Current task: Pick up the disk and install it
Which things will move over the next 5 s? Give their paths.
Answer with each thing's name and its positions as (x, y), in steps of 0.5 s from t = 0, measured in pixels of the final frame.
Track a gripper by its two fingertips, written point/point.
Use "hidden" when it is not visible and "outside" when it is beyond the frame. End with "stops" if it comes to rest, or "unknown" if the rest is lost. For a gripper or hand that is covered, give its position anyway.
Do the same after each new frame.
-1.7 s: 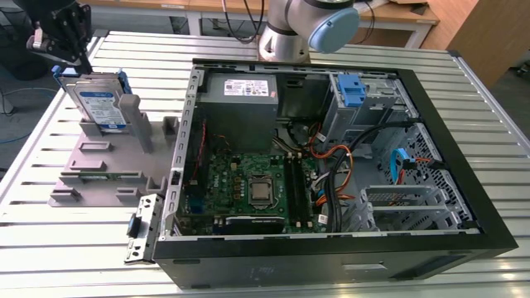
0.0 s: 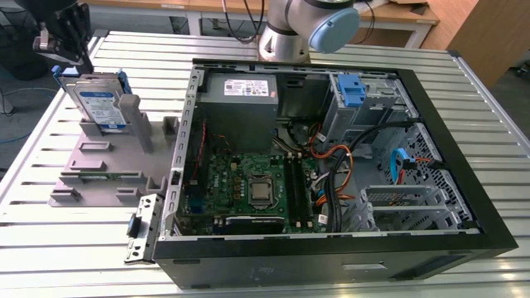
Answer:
gripper: (83, 73)/(83, 73) (85, 73)/(84, 73) (85, 73)/(84, 73) (85, 73)/(85, 73) (85, 73)/(85, 74) (85, 74)/(85, 74) (86, 74)/(86, 74) (86, 74)/(86, 74) (87, 72)/(85, 77) (88, 67)/(83, 81) (89, 64)/(81, 83)

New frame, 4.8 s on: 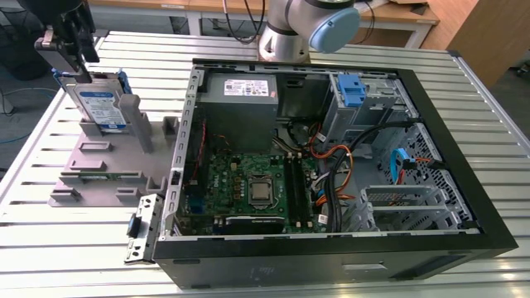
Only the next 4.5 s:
gripper: (89, 64)/(81, 83) (90, 66)/(82, 85) (90, 69)/(82, 88) (91, 73)/(84, 92) (93, 76)/(86, 95) stops

